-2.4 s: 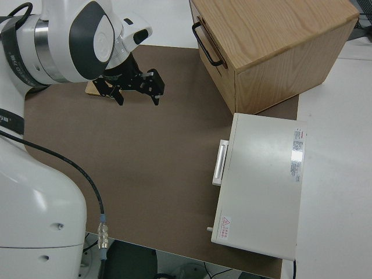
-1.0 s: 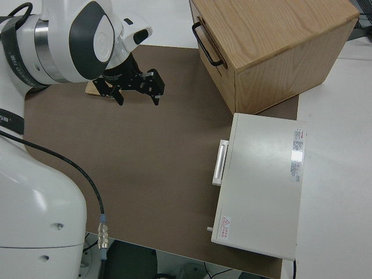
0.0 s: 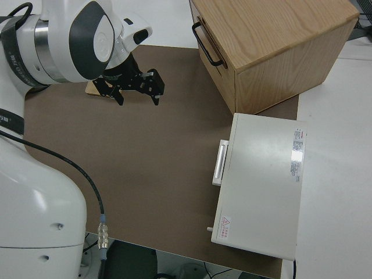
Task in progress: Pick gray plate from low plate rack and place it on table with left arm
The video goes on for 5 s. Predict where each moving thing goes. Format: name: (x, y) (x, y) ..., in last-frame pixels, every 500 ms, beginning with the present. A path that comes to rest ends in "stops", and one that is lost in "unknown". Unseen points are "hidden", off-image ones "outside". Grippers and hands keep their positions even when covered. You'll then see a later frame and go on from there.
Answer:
gray plate: hidden hidden hidden hidden (17, 136) (22, 139) (25, 141) stops

